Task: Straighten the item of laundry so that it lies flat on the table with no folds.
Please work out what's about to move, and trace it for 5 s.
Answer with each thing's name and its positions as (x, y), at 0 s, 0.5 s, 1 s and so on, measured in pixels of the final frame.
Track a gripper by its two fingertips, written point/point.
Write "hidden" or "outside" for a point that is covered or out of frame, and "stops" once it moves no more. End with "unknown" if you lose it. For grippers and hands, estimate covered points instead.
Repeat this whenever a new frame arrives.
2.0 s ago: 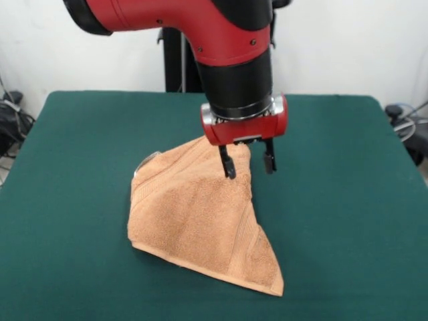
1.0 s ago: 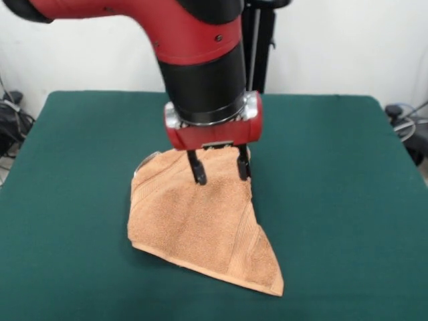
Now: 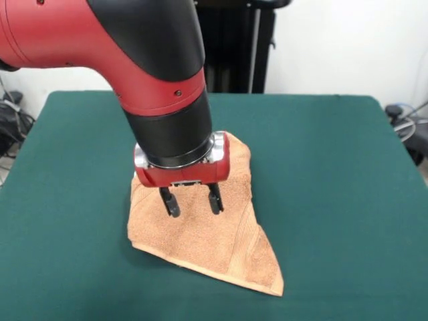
gripper: (213, 212)/(182, 215) (197, 217)/(166, 220) (181, 231)/(150, 233) (181, 242)/(151, 245) (198, 248)/(169, 254) (205, 251)/(178, 258) (200, 256)/(174, 263) (199, 254)/(173, 262) (192, 256)/(166, 266) (172, 263)/(145, 272) (162, 264)/(136, 274)

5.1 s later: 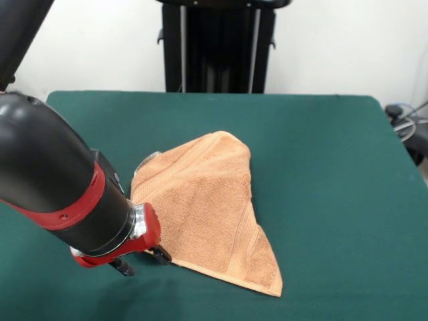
orange towel: (203, 213) (203, 213) (203, 213) (205, 212) (208, 210) stops
gripper: (163, 263)/(137, 273) (173, 254)/(149, 265) (179, 251)/(155, 263) (185, 246)/(162, 258) (194, 240)/(171, 252) (198, 241)/(175, 254) (198, 241)/(176, 254) (187, 247)/(187, 247) (183, 246)/(183, 246) (188, 248)/(188, 248) (191, 254)/(191, 254)

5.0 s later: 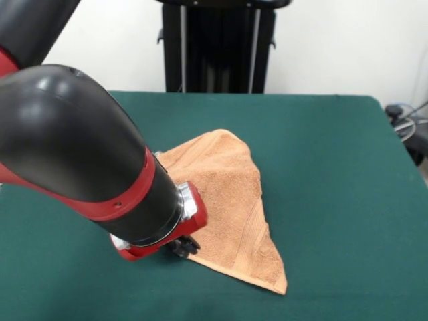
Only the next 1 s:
gripper: (190, 254)/(190, 254) (181, 264)/(181, 264) (193, 257)/(164, 272)

